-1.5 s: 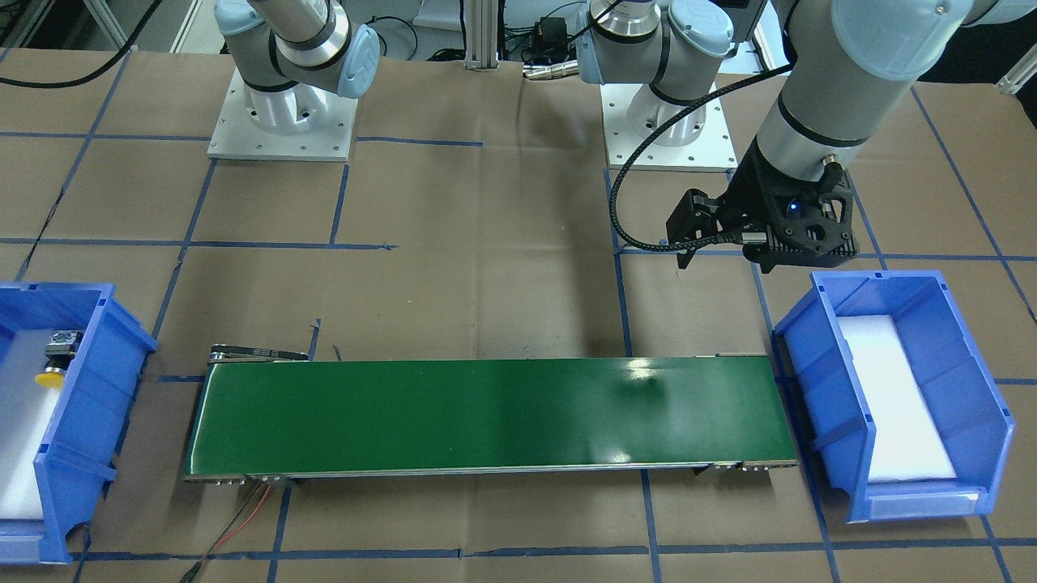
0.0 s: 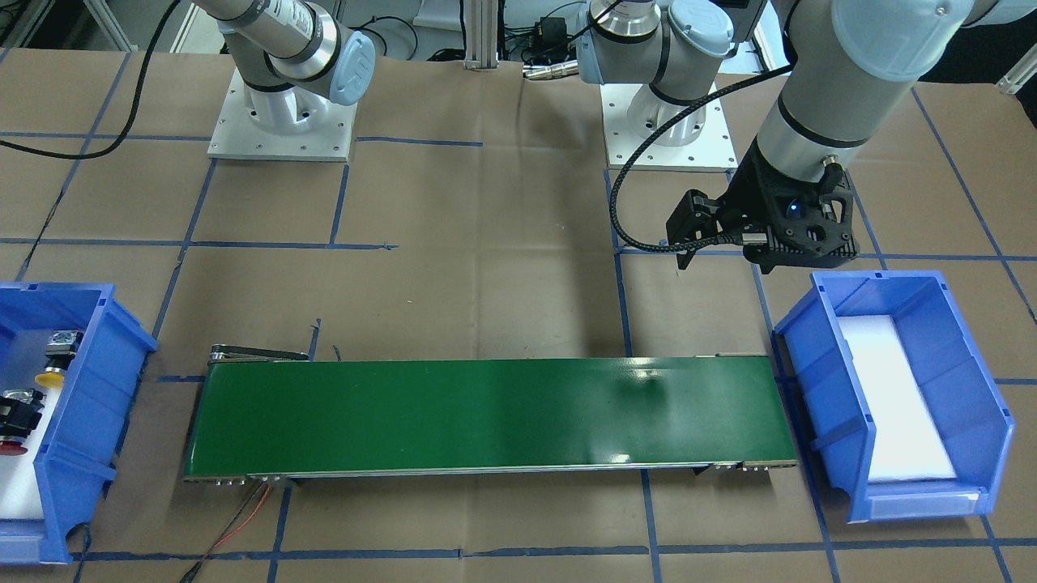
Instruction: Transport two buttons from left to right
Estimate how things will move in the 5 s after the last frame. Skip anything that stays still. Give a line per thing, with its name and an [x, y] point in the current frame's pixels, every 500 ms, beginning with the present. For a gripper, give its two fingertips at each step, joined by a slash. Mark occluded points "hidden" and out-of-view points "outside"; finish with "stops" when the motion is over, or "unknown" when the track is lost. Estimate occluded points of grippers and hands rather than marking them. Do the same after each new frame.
robot's right gripper: [32, 422]/[4, 417] [37, 432]/[10, 427] [48, 442]/[2, 434] [24, 421]/outside [9, 333]/outside [215, 245]/[125, 235] [309, 220]/[224, 213] [301, 203]/[217, 194] [312, 201]/[228, 195] [327, 204]/[244, 202] [326, 206]/[243, 204]

